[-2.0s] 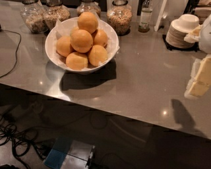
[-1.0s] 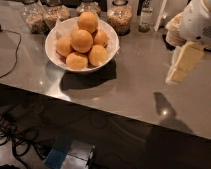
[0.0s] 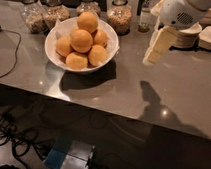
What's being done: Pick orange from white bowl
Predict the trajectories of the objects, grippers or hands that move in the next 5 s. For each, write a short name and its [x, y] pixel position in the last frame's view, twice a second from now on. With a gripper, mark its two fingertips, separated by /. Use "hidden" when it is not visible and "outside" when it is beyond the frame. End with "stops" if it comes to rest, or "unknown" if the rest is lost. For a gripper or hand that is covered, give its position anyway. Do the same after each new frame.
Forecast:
robot gripper with yellow fingers: [147, 63]/[152, 12] [133, 55]/[136, 8] [109, 36]/[114, 0] [83, 23]/[93, 0] [63, 21]/[78, 0] [62, 23]/[80, 0] [61, 24]/[83, 0] [66, 23]/[90, 1] [68, 25]/[92, 3] [69, 28]/[94, 6] [70, 32]/[95, 10]

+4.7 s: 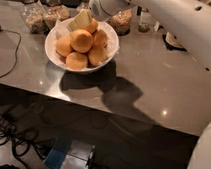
orange: [88, 22] [88, 22] [88, 22] [88, 22] [88, 22] [88, 22] [87, 22] [87, 22] [87, 22] [92, 16] [106, 1]
robot gripper with yellow fingers: [70, 28]/[94, 7] [70, 34]/[96, 12] [69, 33]/[95, 13] [67, 30]/[94, 12] [65, 27]/[93, 11] [70, 26]/[93, 14] [74, 25]/[93, 16] [75, 25]/[92, 17] [75, 24]/[92, 16] [80, 17]/[96, 11] [95, 0]/[108, 0]

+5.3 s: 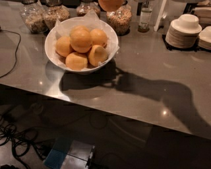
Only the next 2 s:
orange: [111, 0] [110, 0] [110, 0] [115, 18] [124, 36]
robot gripper with yellow fingers: [99, 0]/[111, 0] [98, 0]/[110, 0] [99, 0]/[110, 0] [104, 13]/[113, 11] [112, 35]/[121, 28]

